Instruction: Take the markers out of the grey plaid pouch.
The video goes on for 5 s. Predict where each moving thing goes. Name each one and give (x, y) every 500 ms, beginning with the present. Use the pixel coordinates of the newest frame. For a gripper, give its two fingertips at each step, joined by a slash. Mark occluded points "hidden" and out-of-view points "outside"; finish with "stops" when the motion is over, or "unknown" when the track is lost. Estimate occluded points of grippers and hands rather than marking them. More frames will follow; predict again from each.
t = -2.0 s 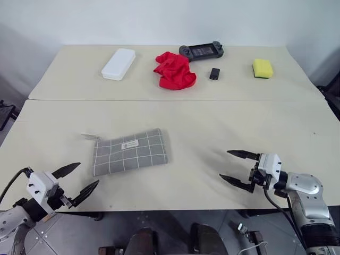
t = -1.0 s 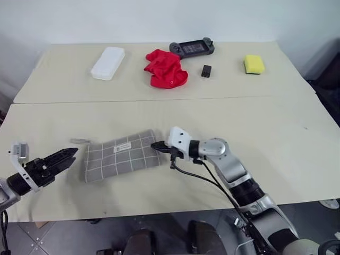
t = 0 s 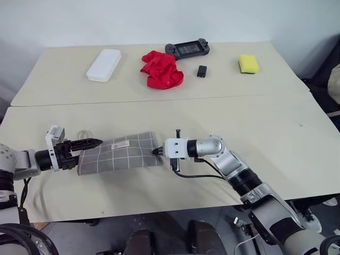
grey plaid pouch: (120, 154) (122, 156) (131, 151) (147, 125) (194, 143) (191, 145) (189, 145) (187, 142) (181, 142) (173, 140) (176, 143)
left gripper: (103, 141)/(93, 158) (107, 151)/(103, 154) (118, 149)/(114, 151) (137, 129)/(134, 132) (175, 157)/(173, 153) (174, 157)/(172, 153) (174, 154)/(172, 150) (174, 151)/(172, 148) (169, 147)/(167, 146) (160, 146)/(158, 146) (163, 148)/(160, 148)
right gripper: (152, 152)/(154, 153) (157, 152)/(157, 153) (179, 144)/(176, 151) (225, 123)/(218, 142) (211, 112)/(213, 123) (178, 139)/(180, 148) (164, 139)/(165, 147) (166, 135)/(168, 139) (185, 118)/(186, 120) (224, 104)/(226, 106) (229, 114)/(230, 116)

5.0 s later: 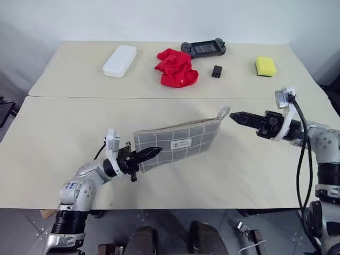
grey plaid pouch: (176, 143) (192, 148) (203, 149) (203, 151) (201, 152) (199, 154) (197, 155) (198, 154) (200, 151) (199, 148) (201, 151)
green highlighter: hidden hidden hidden hidden hidden hidden hidden hidden hidden (211, 136) (233, 133)
left gripper: (163, 148)/(160, 148) (177, 151)/(175, 150) (185, 153)/(183, 152) (186, 155)/(184, 153) (186, 155)/(184, 154) (187, 156)/(185, 155) (186, 157)/(184, 155) (188, 157)/(185, 155) (188, 156)/(186, 155) (185, 156)/(183, 155) (185, 158)/(183, 157)
right gripper: (229, 114)/(230, 116) (270, 133)/(265, 141) (229, 118)/(229, 121) (202, 145)/(203, 147) (193, 148)/(194, 151) (186, 151)/(187, 156) (181, 153)/(182, 159) (188, 152)/(190, 157) (195, 148)/(197, 152) (200, 137)/(202, 140) (227, 130)/(227, 133)

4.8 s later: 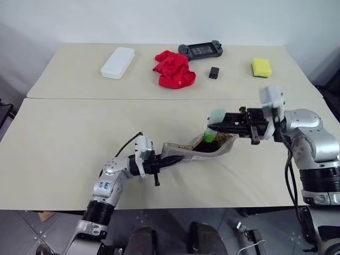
grey plaid pouch: (200, 148) (202, 155) (203, 157) (202, 156) (203, 154) (206, 154) (206, 154) (204, 154) (201, 154) (201, 151) (204, 150)
green highlighter: (214, 126) (262, 143) (281, 152) (280, 153) (281, 153) (282, 154) (282, 154) hidden hidden hidden hidden
left gripper: (184, 157)/(182, 155) (186, 161)/(183, 159) (185, 162)/(183, 161) (184, 159)/(181, 158) (186, 157)/(183, 156) (190, 157)/(187, 156) (193, 159)/(190, 157) (192, 160)/(189, 158) (190, 162)/(187, 160) (188, 162)/(186, 159) (190, 157)/(187, 155)
right gripper: (208, 125)/(208, 127) (255, 139)/(255, 141) (278, 138)/(271, 146) (278, 116)/(267, 131) (248, 122)/(243, 132) (212, 145)/(213, 148) (196, 153)/(199, 157) (189, 154)/(192, 160) (185, 154)/(188, 160) (188, 153)/(190, 158) (197, 148)/(198, 152)

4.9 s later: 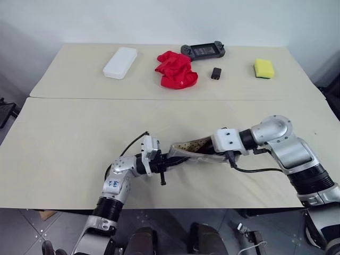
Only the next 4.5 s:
grey plaid pouch: (205, 150) (203, 149) (201, 148) (196, 149) (186, 151) (155, 145) (97, 140) (70, 149) (68, 151) (65, 154)
green highlighter: hidden hidden (277, 151) (278, 151) (279, 151) (279, 154) (273, 156) (272, 155) (271, 153) (268, 152)
black marker with red cap: hidden hidden (222, 122) (237, 124) (257, 145) (260, 151) (254, 155) (254, 155) (253, 154) (252, 152)
left gripper: (190, 157)/(188, 155) (190, 158)/(187, 156) (189, 159)/(187, 157) (182, 160)/(180, 159) (171, 161)/(169, 160) (142, 151)/(140, 152) (88, 144)/(86, 147) (55, 154)/(56, 159) (50, 162)/(63, 177) (65, 156)/(83, 178)
right gripper: (194, 151)/(196, 155) (206, 134)/(206, 141) (217, 118)/(216, 127) (233, 118)/(232, 125) (250, 138)/(250, 142) (248, 133)/(242, 145) (236, 128)/(229, 153) (233, 129)/(225, 157) (239, 136)/(234, 164) (250, 141)/(245, 169)

